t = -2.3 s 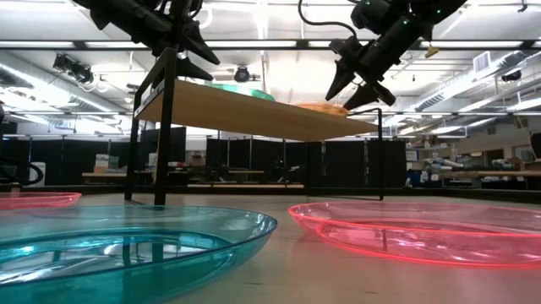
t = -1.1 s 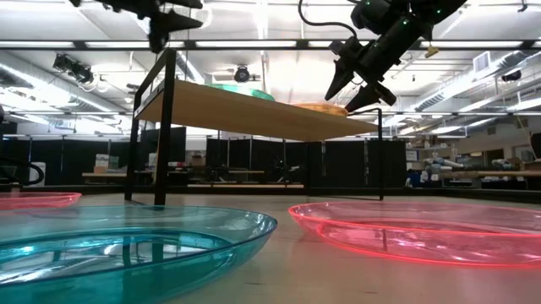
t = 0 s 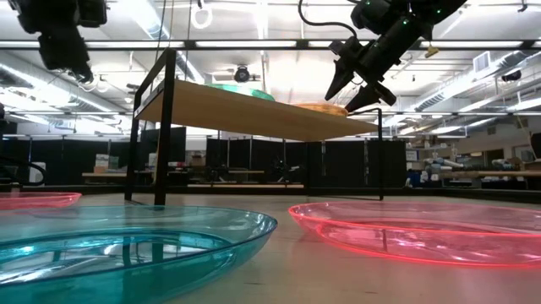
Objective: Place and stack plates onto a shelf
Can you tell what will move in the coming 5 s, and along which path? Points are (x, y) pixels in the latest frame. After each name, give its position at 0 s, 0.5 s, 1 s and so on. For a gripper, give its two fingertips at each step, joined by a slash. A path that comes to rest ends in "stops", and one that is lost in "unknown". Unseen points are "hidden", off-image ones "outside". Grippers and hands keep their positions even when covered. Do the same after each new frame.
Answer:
translucent pink plate: (19, 200) (19, 200) (19, 200) (19, 200) (19, 200) (19, 200) (19, 200) (19, 200) (24, 200) (24, 200) (36, 200)
robot's left gripper: (90, 74)/(88, 60) (77, 85)/(77, 72) (51, 142)/(49, 132) (32, 173)/(28, 169) (34, 183)/(31, 183) (32, 194)/(29, 196) (28, 204)/(21, 206) (27, 204)/(21, 206) (51, 180)/(44, 182) (44, 188)/(37, 191) (38, 186)/(31, 188)

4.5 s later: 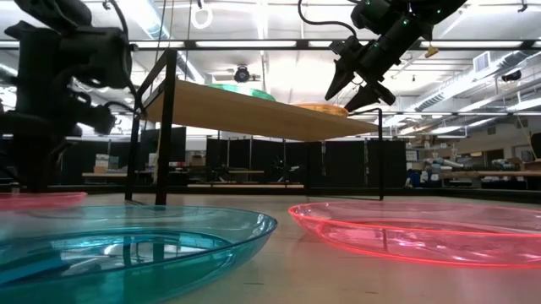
translucent pink plate: (24, 200) (36, 200) (36, 200) (34, 200) (23, 198) (7, 175) (21, 35) (90, 28) (159, 20) (216, 23) (227, 67)
robot's left gripper: (44, 188)/(37, 191) (38, 186)/(31, 188) (31, 196)/(25, 199) (17, 204)/(12, 204) (12, 195)/(12, 195) outside (5, 51)/(5, 51) outside (167, 12)/(167, 11) (189, 37)/(189, 36) (202, 76)/(202, 76)

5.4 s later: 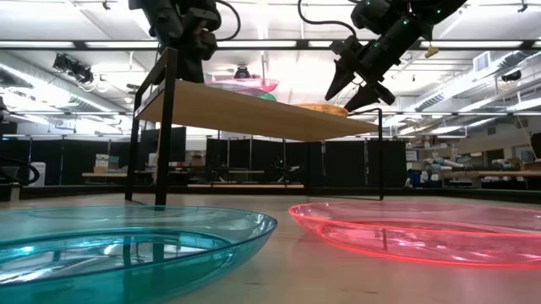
robot's left gripper: (202, 90)/(203, 89) (200, 92)/(202, 89) (197, 95)/(205, 85) (194, 83)/(201, 70) (171, 20)/(174, 0) outside outside outside outside (25, 75)/(18, 49) (78, 122)/(77, 107)

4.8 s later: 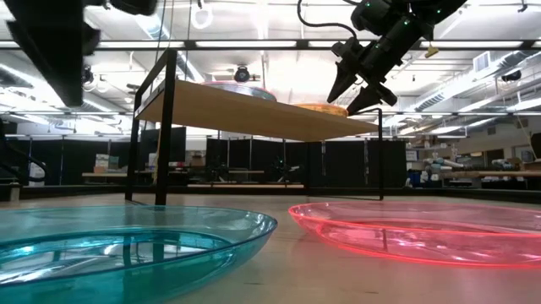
translucent teal plate: (103, 252) (103, 252) (103, 252) (107, 254) (114, 256) (103, 250) (78, 207) (55, 157) hidden hidden (214, 8)
robot's left gripper: (73, 106)/(72, 87) (43, 158)/(36, 151) (62, 180)/(53, 175) (58, 242)/(59, 235) (58, 233)/(61, 216) (52, 234)/(53, 230) (25, 226)/(25, 225) (8, 85)/(8, 85) outside outside (190, 25)/(190, 25)
robot's right gripper: (329, 102)/(344, 115) (328, 102)/(344, 114) (328, 102)/(344, 114) (328, 101)/(342, 114) (327, 100)/(342, 113) (327, 100)/(342, 113) (327, 100)/(342, 113) (321, 92)/(334, 108) (304, 53)/(311, 77) (298, 18)/(302, 51) (297, 7)/(301, 44)

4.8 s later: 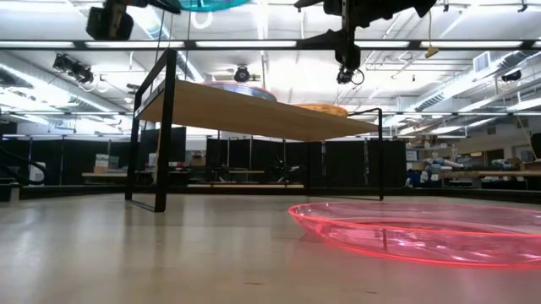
translucent teal plate: (196, 1) (241, 19) (243, 37) (249, 32) (255, 27) (266, 47) (345, 124) (442, 194) stops
translucent pink plate: (433, 232) (433, 232) (433, 232) (433, 232) (433, 232) (433, 232) (441, 235) (452, 238) stops
robot's left gripper: (179, 10)/(179, 10) (200, 41)/(201, 41) (206, 52)/(206, 52) (215, 41)/(216, 40) (216, 40)/(216, 40) (215, 41)/(217, 38) (214, 47)/(219, 38) (213, 43)/(217, 34) (209, 32)/(212, 22) (206, 28)/(210, 17) (207, 28)/(210, 17)
robot's right gripper: (298, 8)/(301, 44) (294, 12)/(301, 46) (294, 19)/(301, 47) (295, 21)/(301, 46) (296, 27)/(299, 41) (296, 27)/(299, 40) (297, 31)/(298, 37) (327, 24)/(327, 33) (377, 39)/(376, 48) (398, 86)/(401, 103) (430, 128)/(430, 144)

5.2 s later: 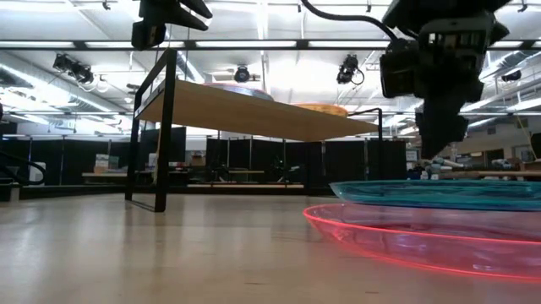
translucent teal plate: (445, 194) (445, 194) (445, 194) (445, 194) (447, 196) (448, 198) (444, 197) (426, 152) (383, 42) (362, 5) hidden
robot's right gripper: (428, 139)/(428, 157) (437, 159)/(434, 180) (440, 165)/(435, 183) (448, 193)/(442, 208) (445, 202)/(441, 213) (435, 199)/(434, 203) (424, 172)/(422, 177) (399, 145)/(399, 150) (369, 104)/(369, 104) (346, 17)/(346, 17) outside

